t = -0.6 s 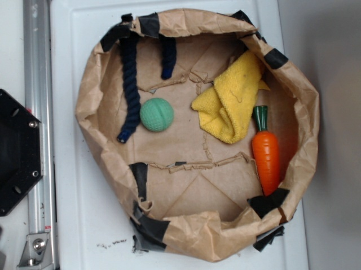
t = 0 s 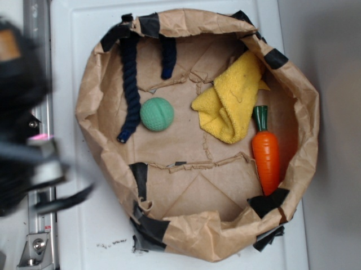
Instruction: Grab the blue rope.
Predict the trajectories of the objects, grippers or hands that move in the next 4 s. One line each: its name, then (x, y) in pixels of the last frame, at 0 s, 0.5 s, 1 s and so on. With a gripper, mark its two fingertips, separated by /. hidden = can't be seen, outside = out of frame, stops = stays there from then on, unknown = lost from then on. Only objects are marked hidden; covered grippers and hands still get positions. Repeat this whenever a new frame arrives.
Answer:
dark blue rope: (141, 79) (141, 79) (141, 79) (144, 77) (144, 76) (145, 78) (146, 80) (147, 84) (169, 98)
green ball: (157, 114) (157, 114) (157, 114) (157, 114) (157, 114) (158, 115) (157, 115) (155, 121) (156, 144)
brown paper bag: (197, 135) (197, 135) (197, 135) (204, 133) (205, 133) (203, 132) (201, 132) (199, 134) (198, 141)
yellow cloth: (231, 100) (231, 100) (231, 100) (231, 100) (231, 100) (231, 100) (231, 100) (231, 102) (230, 109)
black robot gripper: outside outside (155, 76)/(178, 45) (149, 65)/(171, 33) (146, 61)/(166, 32) (148, 54)/(160, 38) (148, 53)/(157, 42) (151, 60)/(160, 49) (180, 85)/(190, 74)

